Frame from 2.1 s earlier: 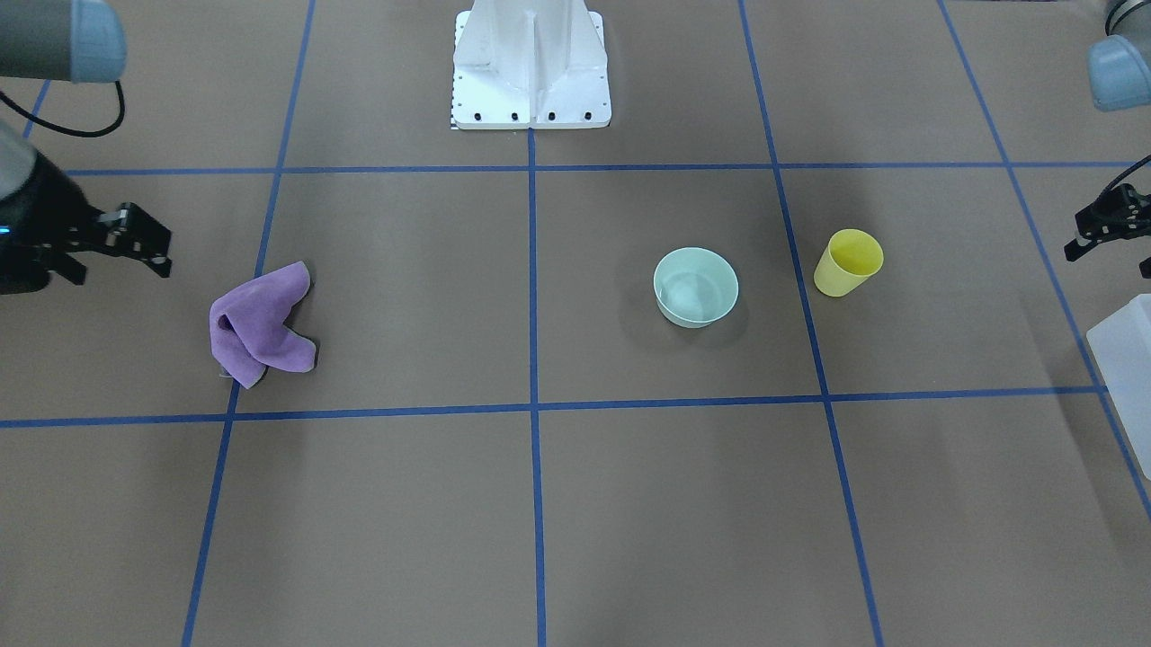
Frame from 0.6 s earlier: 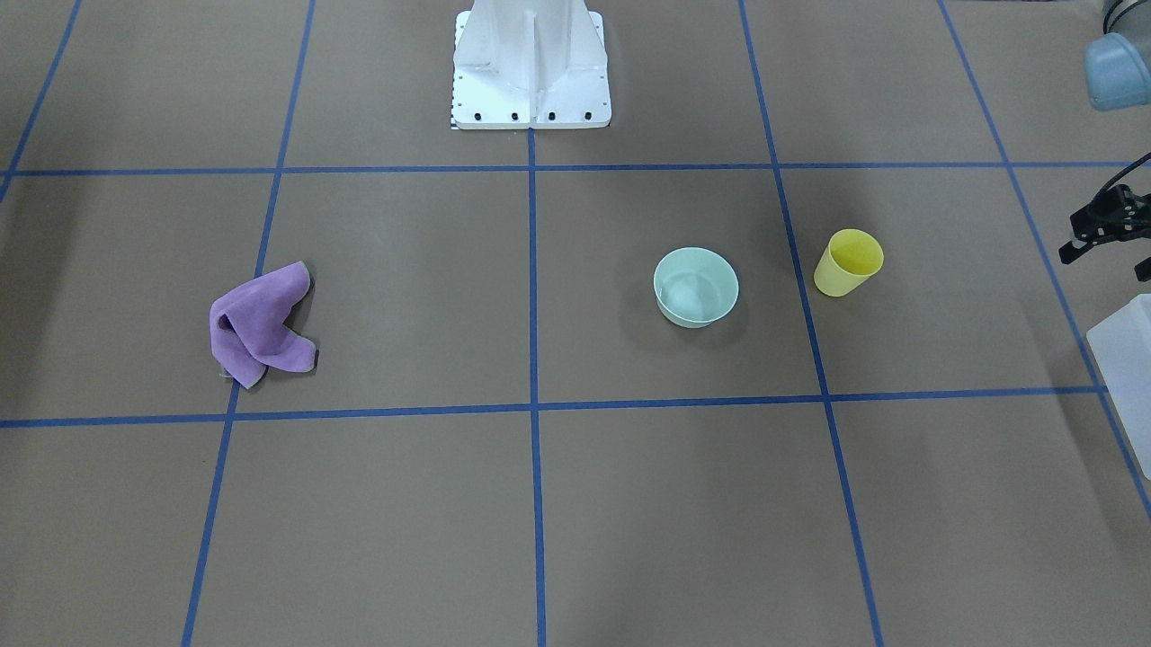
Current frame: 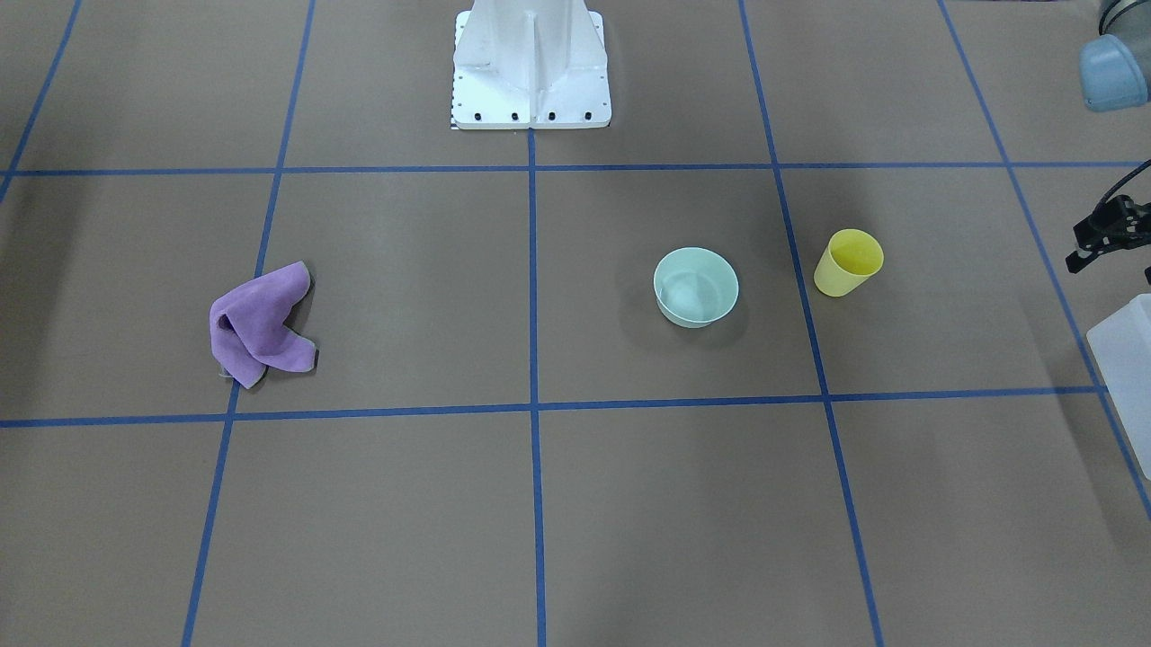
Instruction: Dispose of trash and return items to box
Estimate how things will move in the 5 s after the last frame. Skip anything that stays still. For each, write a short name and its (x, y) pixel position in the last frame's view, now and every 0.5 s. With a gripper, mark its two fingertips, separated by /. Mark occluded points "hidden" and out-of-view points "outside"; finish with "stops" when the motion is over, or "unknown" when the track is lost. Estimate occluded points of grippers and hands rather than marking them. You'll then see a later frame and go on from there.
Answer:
robot's left gripper: (1140, 281)/(1068, 269) (1019, 273)/(954, 268) (945, 263)/(883, 257) (909, 265)/(851, 259) (890, 267)/(859, 264) (883, 254)/(882, 254) (1039, 280)/(1038, 280) outside outside outside outside
robot's right gripper: outside outside outside outside outside outside outside outside (77, 230)/(2, 234) (168, 232)/(98, 234) (222, 237)/(155, 239)

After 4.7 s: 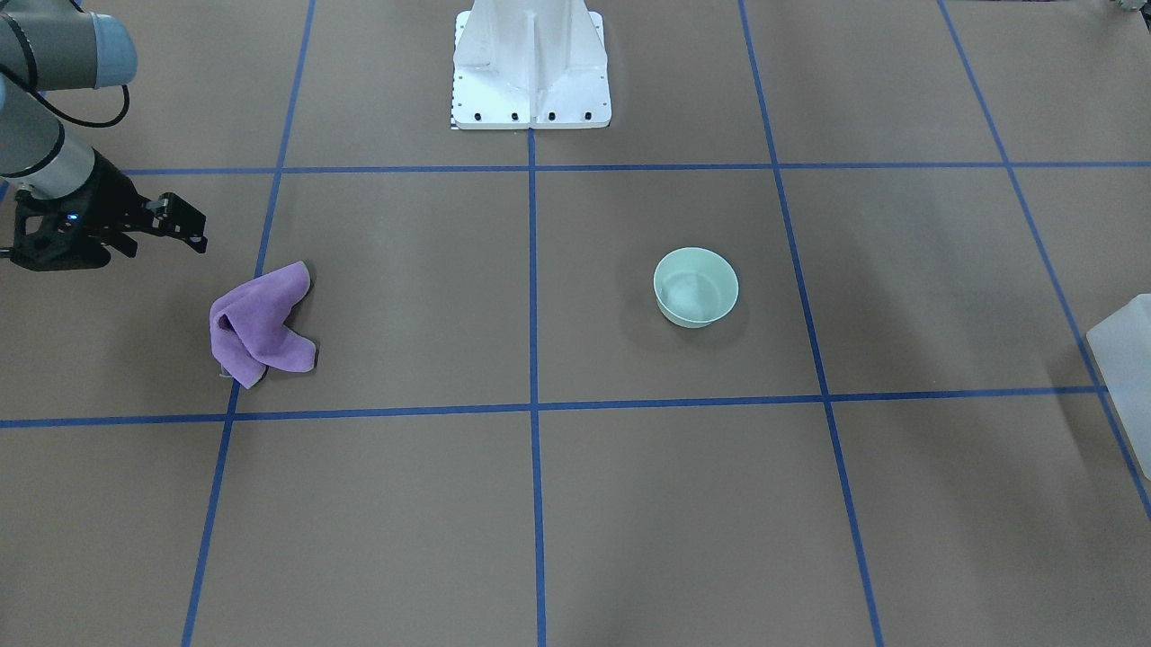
purple cloth: (261, 325) (261, 325) (260, 326) (260, 327) (221, 324) (101, 316) hidden hidden hidden hidden hidden
robot's left gripper: outside outside outside outside outside (993, 373)/(939, 385) (825, 319)/(770, 328) (766, 293)/(712, 298) (735, 285)/(705, 288) (746, 271)/(746, 271) (839, 281)/(839, 281)
robot's right gripper: (189, 233)/(120, 236) (240, 251)/(173, 254) (254, 306)/(185, 307) (233, 320)/(188, 319) (211, 318)/(207, 318) (95, 308)/(91, 307) outside outside outside outside outside

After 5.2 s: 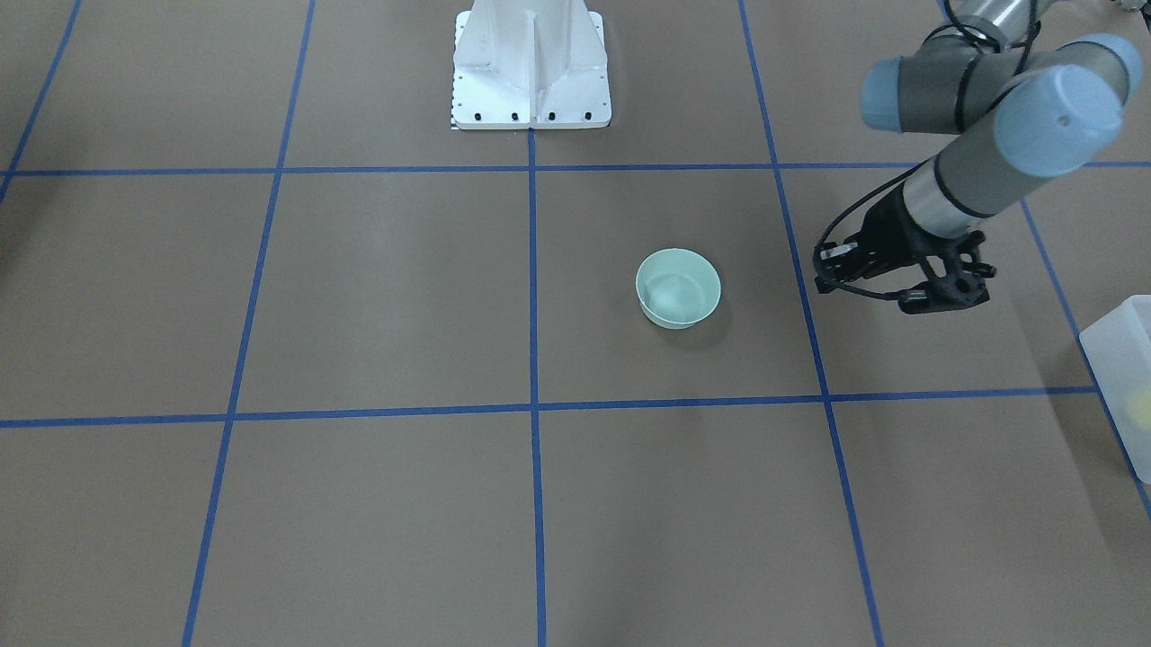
robot's left gripper: (817, 286)/(817, 286) (760, 279)/(721, 283) (743, 284)/(693, 290) (713, 287)/(693, 290) (720, 288)/(718, 288) (907, 292)/(905, 292) outside outside outside outside outside

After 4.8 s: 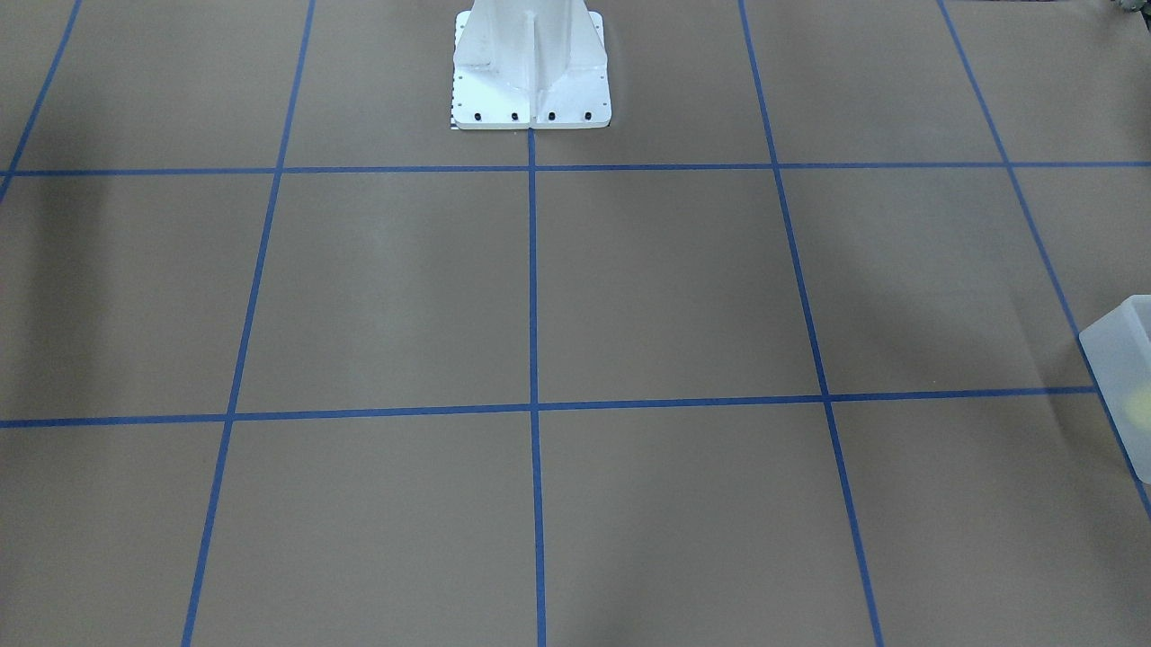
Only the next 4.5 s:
robot's left gripper: outside outside outside outside outside/(1113, 291) outside/(1102, 246) outside/(1100, 222) outside/(1100, 215) outside/(1098, 219) outside/(1104, 244)

